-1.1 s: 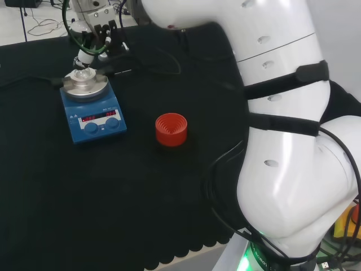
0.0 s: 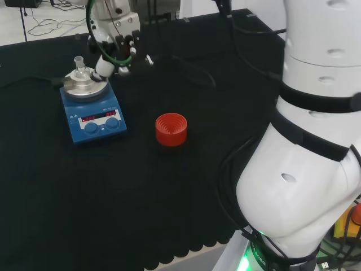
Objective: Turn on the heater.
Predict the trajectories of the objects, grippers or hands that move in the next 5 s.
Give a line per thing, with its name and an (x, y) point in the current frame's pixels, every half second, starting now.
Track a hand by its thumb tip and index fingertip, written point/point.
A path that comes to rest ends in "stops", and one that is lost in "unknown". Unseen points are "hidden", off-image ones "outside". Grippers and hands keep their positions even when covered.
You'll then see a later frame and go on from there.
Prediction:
white robot hand: (95, 78)/(99, 64) (101, 100)/(104, 81) (103, 115)/(105, 95) (106, 123)/(107, 105) (105, 128)/(106, 110) (104, 132)/(105, 114) (104, 135)/(106, 117) (104, 137)/(107, 119) (104, 139)/(108, 120) stops

